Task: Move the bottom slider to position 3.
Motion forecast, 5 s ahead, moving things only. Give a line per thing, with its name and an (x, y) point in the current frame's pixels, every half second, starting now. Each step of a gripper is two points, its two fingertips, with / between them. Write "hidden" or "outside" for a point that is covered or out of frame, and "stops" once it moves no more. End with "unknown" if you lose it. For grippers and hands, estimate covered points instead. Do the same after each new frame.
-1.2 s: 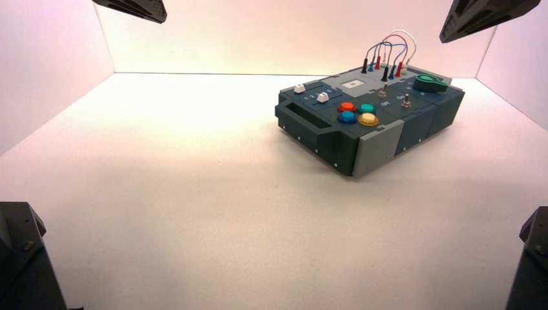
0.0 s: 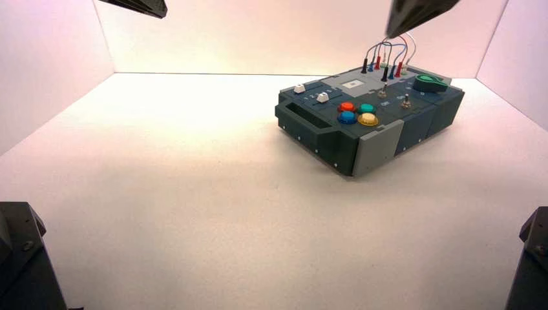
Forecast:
robot's left gripper: (154, 11)/(154, 11) (169, 8)/(169, 8) (186, 12)/(186, 12) outside stops
robot's right gripper: (408, 37)/(409, 37) (369, 51)/(369, 51) (338, 66)/(338, 66) (324, 85)/(324, 85) (320, 94)/(320, 94) (321, 97)/(322, 97) (322, 87)/(322, 87) (322, 83)/(322, 83) (319, 91)/(319, 91) (324, 96)/(324, 96) (325, 98)/(325, 98)

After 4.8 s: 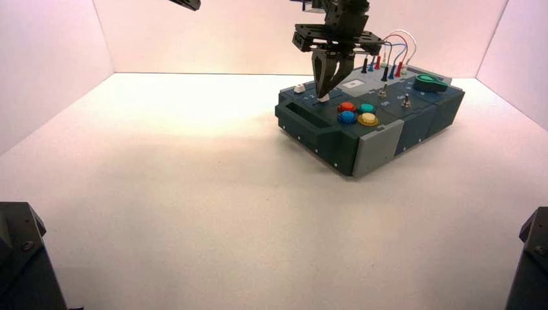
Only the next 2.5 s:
robot's right gripper: (325, 96)/(325, 96) (325, 97)/(325, 97) (325, 95)/(325, 95) (325, 97)/(325, 97) (320, 77)/(321, 77) (321, 30)/(322, 30)

